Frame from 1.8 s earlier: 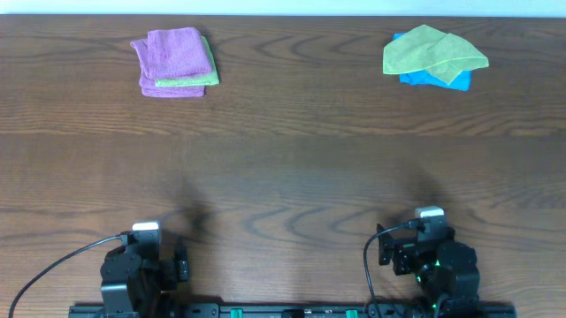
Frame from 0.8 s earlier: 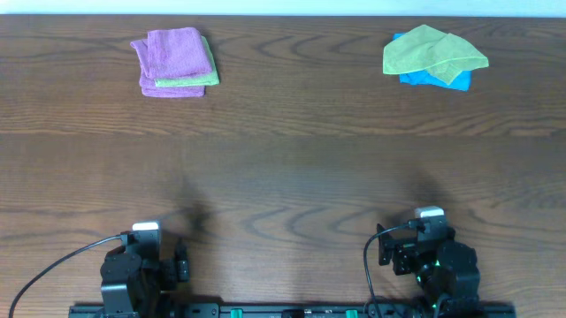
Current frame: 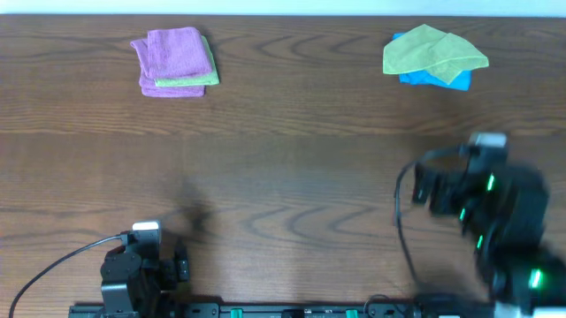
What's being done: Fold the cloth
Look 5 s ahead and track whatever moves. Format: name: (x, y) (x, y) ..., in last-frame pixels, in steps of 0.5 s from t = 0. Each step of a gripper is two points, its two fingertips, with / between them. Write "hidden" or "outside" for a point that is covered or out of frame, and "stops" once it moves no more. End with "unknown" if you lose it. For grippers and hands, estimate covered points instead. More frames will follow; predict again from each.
green cloth: (434, 53) (434, 53) (434, 53) (434, 53) (431, 54) (429, 55) (421, 51) (399, 103) (366, 172) (331, 148) (318, 125)
robot's right gripper: (419, 159)/(472, 164) (450, 36)/(501, 46) (446, 18)/(491, 27) (435, 34)/(472, 43) (437, 53)/(466, 64) (445, 58)/(445, 58) (449, 29)/(449, 29) (420, 84)/(420, 84) (384, 174)/(384, 174) (354, 149)/(357, 148) (315, 99)/(354, 90)

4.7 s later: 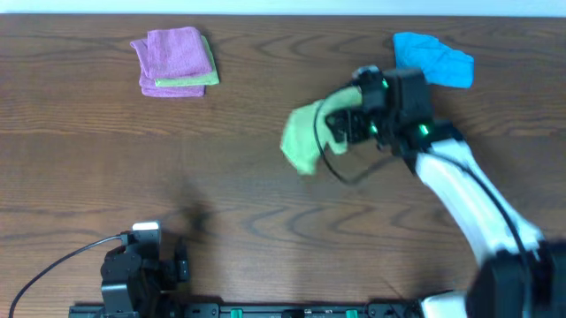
green cloth: (319, 126) (317, 124) (316, 122) (316, 122) (315, 123) (318, 126) (330, 136) (321, 135) (276, 134) (305, 122) (311, 120)
robot's left gripper: (134, 243)/(180, 241) (134, 243)/(180, 241) (134, 243)/(180, 241) (134, 243)/(180, 241) (133, 243)/(179, 241) (132, 243)/(178, 241) (141, 235)/(186, 236) (150, 232)/(194, 235) (150, 230)/(194, 234) (150, 230)/(194, 234) (153, 222)/(197, 226)
robot's right gripper: (321, 117)/(355, 110) (317, 117)/(355, 109) (298, 161)/(330, 152) (291, 158)/(316, 154) (283, 154)/(302, 152) (289, 157)/(289, 157) (310, 159)/(310, 159) (290, 116)/(290, 116) (263, 104)/(263, 104) (342, 73)/(369, 68) (331, 114)/(367, 110)

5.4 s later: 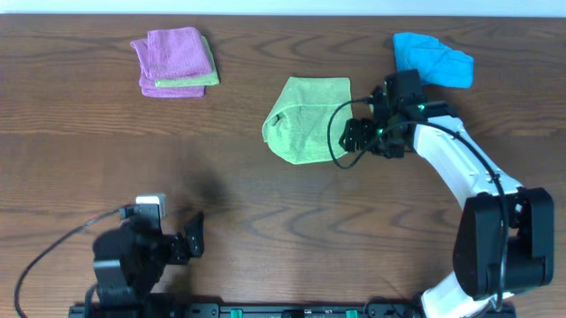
green cloth: (311, 120) (311, 120) (311, 120) (311, 120) (310, 122) (338, 134) (355, 146) (365, 154) stops
robot's left gripper: (160, 212)/(202, 213) (181, 178)/(217, 172) (203, 169)/(227, 149) (208, 167)/(230, 144) (208, 167)/(230, 144) (223, 162)/(246, 140) (237, 162)/(261, 142) (237, 161)/(261, 141) stops
robot's right gripper: (340, 143)/(371, 148) (337, 142)/(362, 150) (335, 139)/(357, 148) (335, 140)/(353, 148) (343, 150)/(343, 150) (390, 144)/(390, 144) (411, 149)/(441, 161) (325, 138)/(350, 140) (300, 149)/(321, 152) (296, 160)/(316, 163) (294, 153)/(314, 155)

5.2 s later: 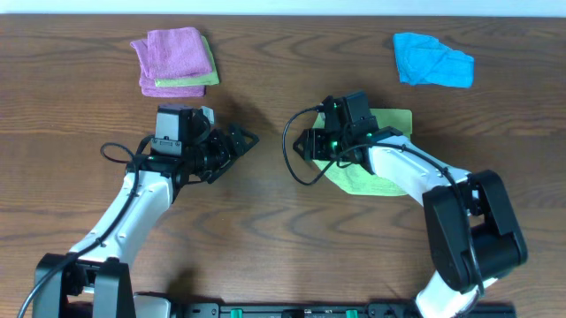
green cloth: (365, 151) (361, 150) (350, 151) (344, 146) (344, 139) (343, 135) (343, 135) (343, 135) (343, 135) (343, 137) (340, 144)
robot's left gripper: (233, 160)/(257, 139) (233, 160)/(257, 139) (233, 160)/(257, 139) (233, 160)/(257, 139) (233, 160)/(257, 139) (233, 160)/(257, 139) (234, 150)/(257, 131) (235, 152)/(258, 132) (235, 152)/(258, 133) (234, 152)/(256, 132) (223, 151)/(244, 129)
robot's right gripper: (294, 146)/(313, 147) (293, 146)/(301, 146) (297, 120)/(297, 120) (297, 102)/(297, 102) (340, 74)/(340, 74) (319, 85)/(349, 83) (313, 112)/(340, 106) (301, 111)/(325, 104) (301, 116)/(319, 110) (314, 116)/(314, 116) (310, 124)/(310, 124)

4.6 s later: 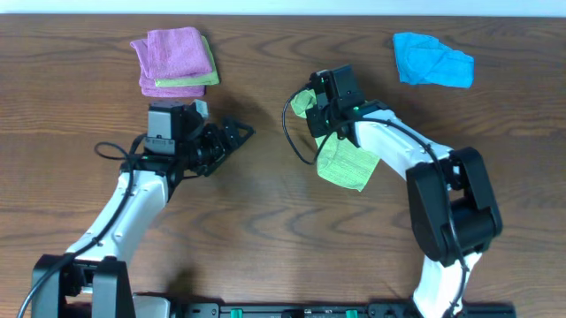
green cloth: (343, 137) (339, 147) (325, 157) (321, 162) (318, 167) (316, 169) (317, 168) (315, 167) (310, 164) stops
robot's left gripper: (228, 151)/(250, 130) (223, 151)/(244, 129) (222, 151)/(243, 129) (223, 151)/(244, 129) (224, 151)/(245, 129) (224, 151)/(245, 129) (224, 151)/(245, 129) (222, 149)/(242, 127) (212, 150)/(229, 128) (221, 171)/(240, 150) (230, 184)/(249, 165)
robot's right gripper: (315, 116)/(315, 116) (302, 132)/(302, 132) (271, 175)/(271, 175) (265, 205)/(279, 187) (265, 200)/(281, 183) (262, 197)/(279, 183) (253, 185)/(270, 173) (243, 170)/(256, 160) (239, 146)/(252, 138) (251, 131)/(265, 125) (252, 127)/(266, 122)

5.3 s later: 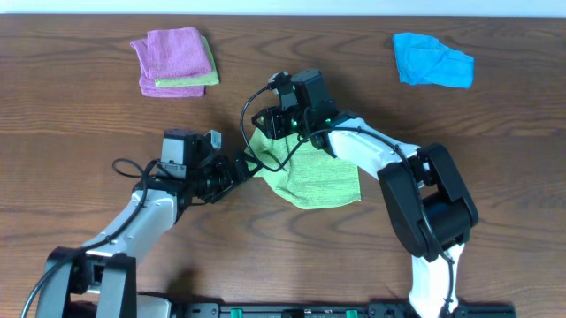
green cloth: (310, 163) (310, 163) (310, 163) (310, 163) (306, 164) (299, 177) (289, 200) (287, 205) stops
robot's left gripper: (238, 181)/(261, 165) (248, 168)/(268, 152) (252, 164)/(265, 153) (262, 162)/(263, 162) (256, 178)/(256, 177) (250, 211)/(250, 210) (236, 242)/(241, 238) (208, 223)/(237, 208) (183, 213)/(209, 198) (160, 216)/(185, 197) (161, 213)/(186, 194)
robot's right gripper: (253, 120)/(266, 116) (251, 122)/(264, 118) (251, 123)/(263, 119) (251, 123)/(263, 119) (264, 116)/(272, 114) (267, 106)/(274, 104) (270, 125)/(291, 121) (285, 160)/(311, 152) (242, 179)/(264, 167) (237, 174)/(258, 164) (241, 166)/(244, 165)

